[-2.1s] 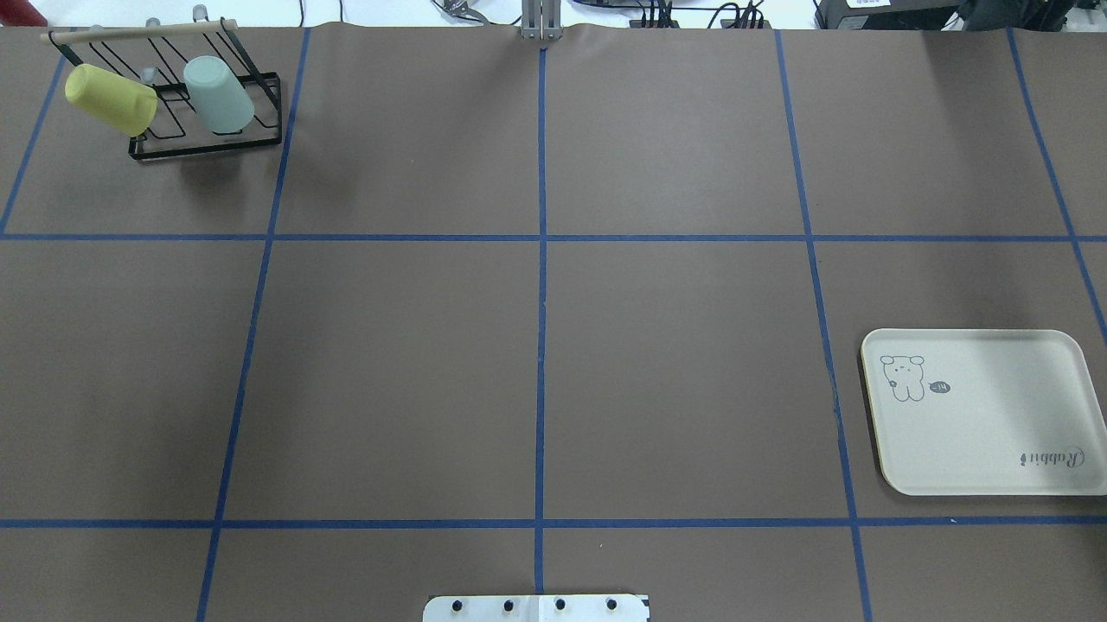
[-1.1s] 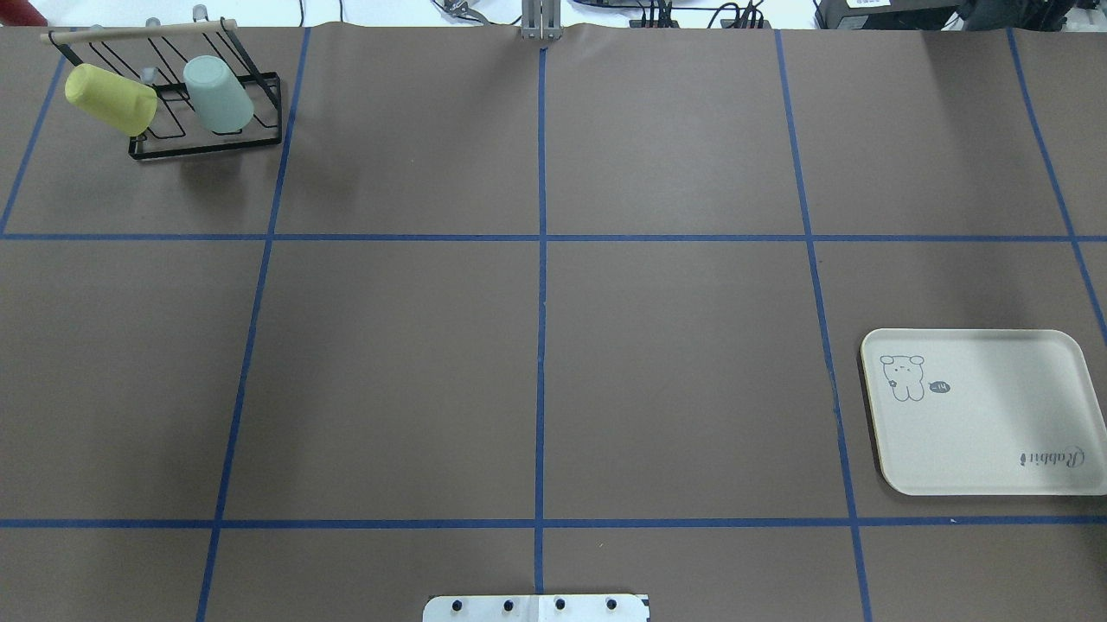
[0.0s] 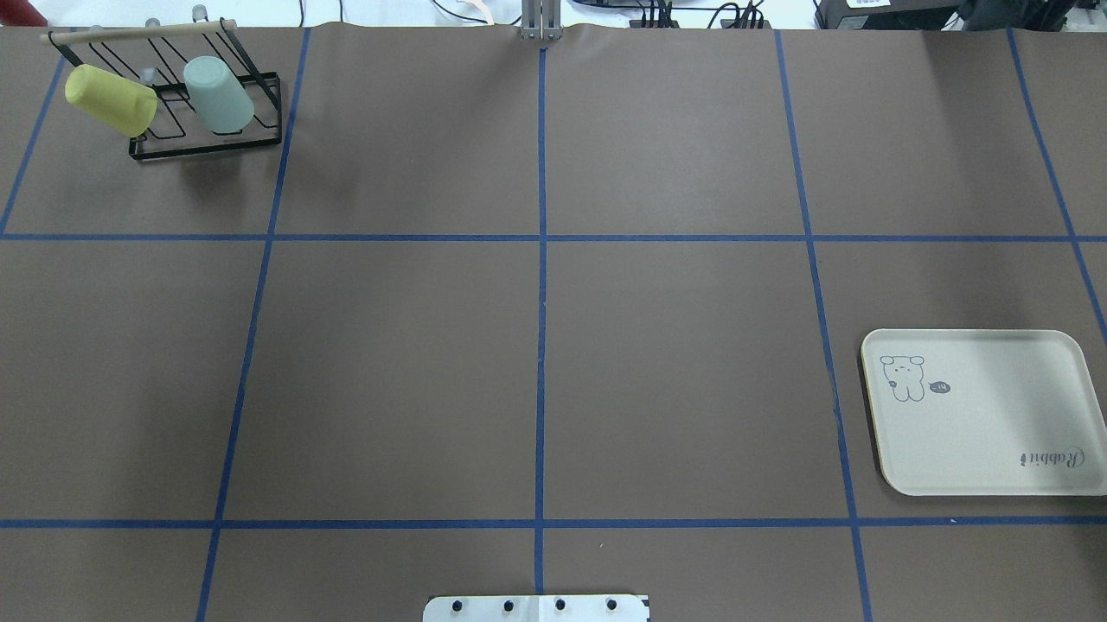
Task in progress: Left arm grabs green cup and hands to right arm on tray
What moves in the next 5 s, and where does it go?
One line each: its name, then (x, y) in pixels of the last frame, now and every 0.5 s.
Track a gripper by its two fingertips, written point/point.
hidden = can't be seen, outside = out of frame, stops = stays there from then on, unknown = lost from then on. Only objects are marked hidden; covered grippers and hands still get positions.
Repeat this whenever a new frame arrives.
pale green cup: (218, 93) (218, 93) (218, 93) (218, 93) (218, 93) (218, 93) (218, 93) (204, 83) (184, 69) (163, 54) (158, 68)
robot's left gripper: outside outside/(46, 173) (115, 119)/(188, 131) (166, 93)/(235, 109) (175, 86)/(242, 102) (177, 87)/(242, 103) (180, 84)/(244, 97) (184, 85)/(245, 95) (190, 70)/(237, 78) (144, 33)/(198, 39) (123, 60)/(183, 60)

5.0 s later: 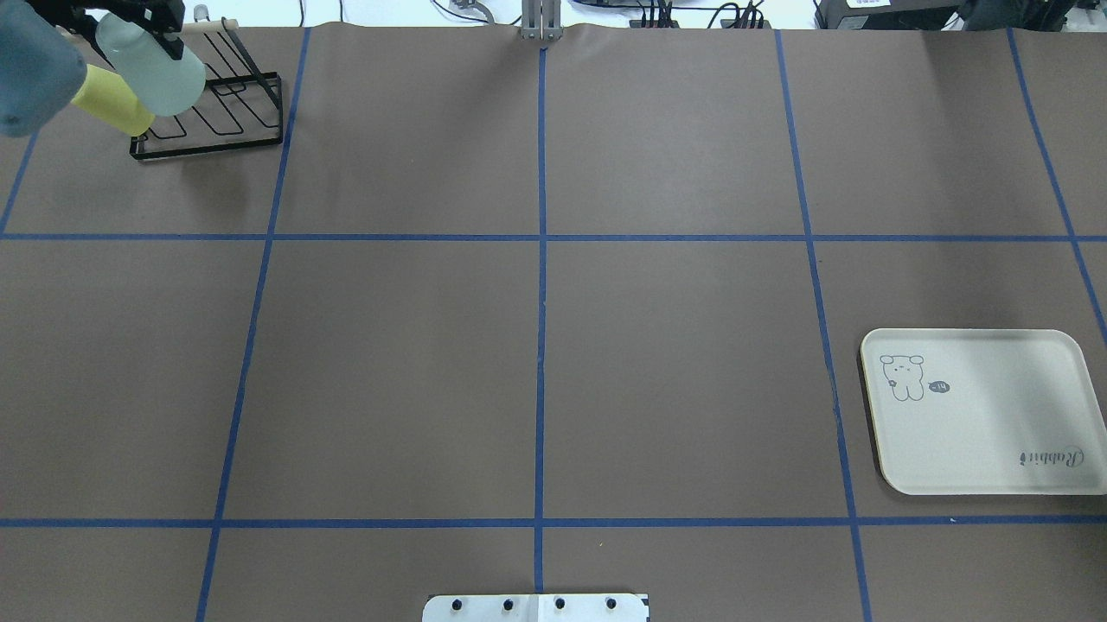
pale green cup: (150, 64) (247, 110) (387, 146) (483, 165) (510, 186) (536, 207) (557, 224) (566, 230) (575, 242) (590, 250) (600, 262)
robot's left gripper: (120, 56)/(180, 57) (221, 116)/(275, 97) (361, 154)/(405, 120) (458, 181)/(493, 133) (501, 211)/(524, 147) (535, 247)/(548, 172) (544, 262)/(547, 180) (558, 269)/(554, 186) (567, 283)/(564, 200) (581, 290)/(578, 207) (592, 300)/(590, 218)
robot's right gripper: outside (1042, 246)/(1098, 232) (910, 212)/(960, 219) (817, 212)/(862, 234) (775, 219)/(807, 256) (735, 230)/(746, 286) (682, 249)/(683, 312) (656, 264)/(647, 331) (652, 264)/(641, 332) (649, 263)/(638, 331) (638, 271)/(629, 332)

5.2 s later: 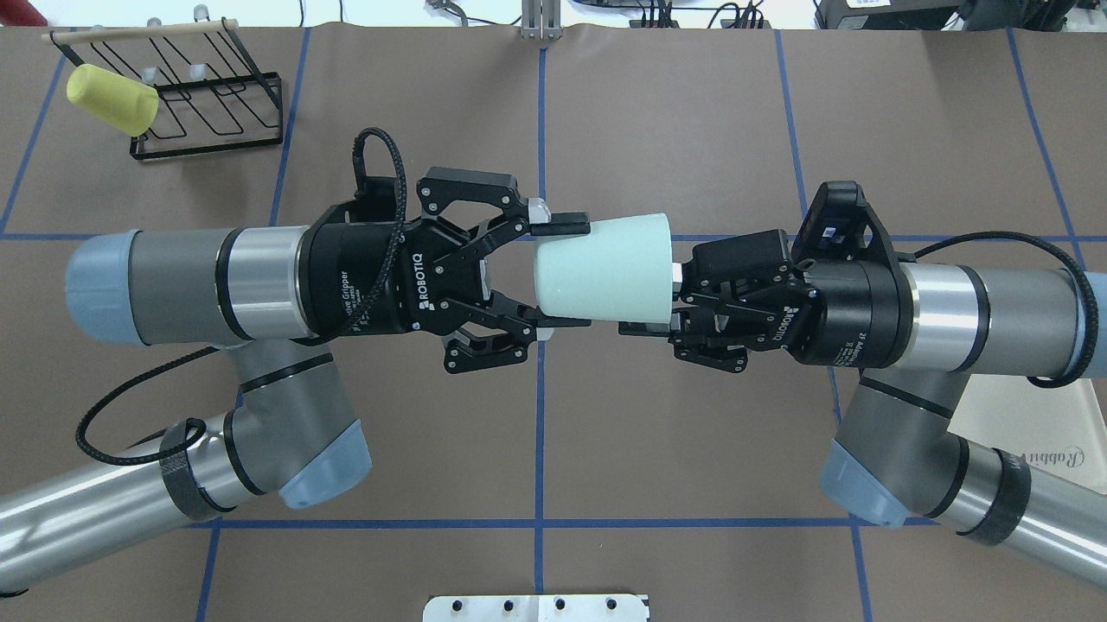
pale green cup: (604, 270) (611, 285) (628, 265) (684, 240) (757, 217) (853, 228) (953, 310) (998, 360) (1013, 381) (1017, 388) (1017, 392)
robot's left gripper: (596, 309)/(594, 227) (603, 326)/(602, 246) (586, 332)/(581, 218) (488, 306)/(481, 202) (407, 289)/(410, 207) (356, 253)/(383, 190) (339, 245)/(378, 191) stops
robot's right gripper: (627, 283)/(622, 324) (620, 300)/(619, 308) (623, 299)/(622, 303) (688, 265)/(687, 269) (767, 233)/(767, 235) (872, 236)/(874, 237) (987, 322)/(990, 323) (1025, 368)/(1028, 368) (1034, 384)/(1036, 385) (1038, 390)/(1040, 390) (1032, 389)/(1047, 390)

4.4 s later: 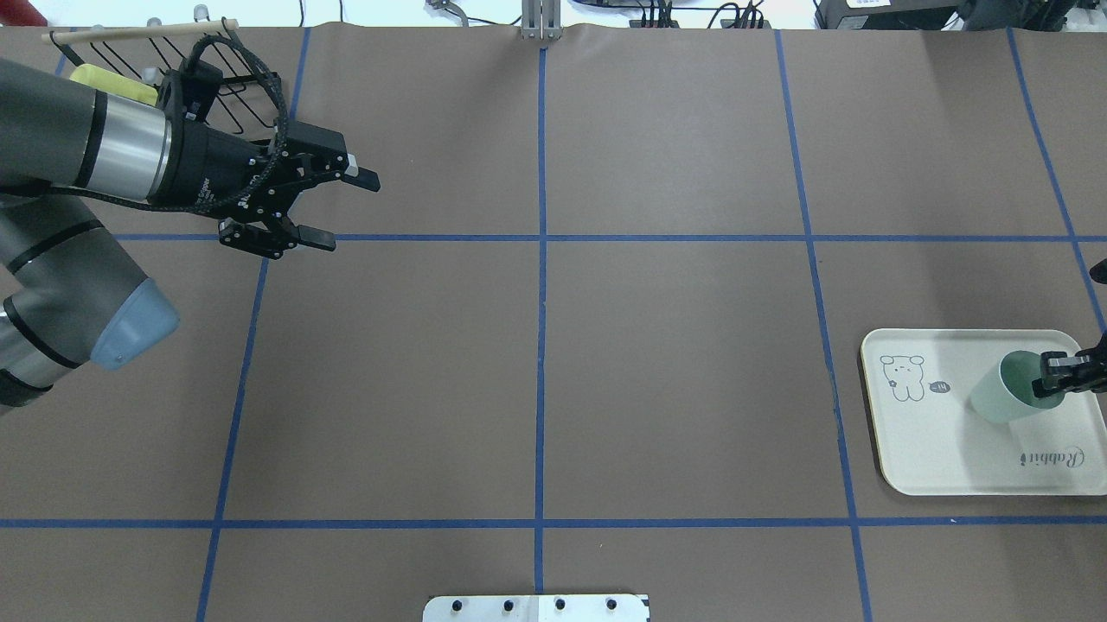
robot's left gripper: (339, 242)/(379, 187) (339, 241)/(379, 187) (318, 225)/(357, 169) (194, 177)/(238, 142) outside/(44, 183) outside outside outside outside outside outside
robot's right gripper: (1037, 389)/(1040, 390) (1034, 390)/(1046, 391) (1043, 353)/(1094, 361) outside outside outside outside outside stops

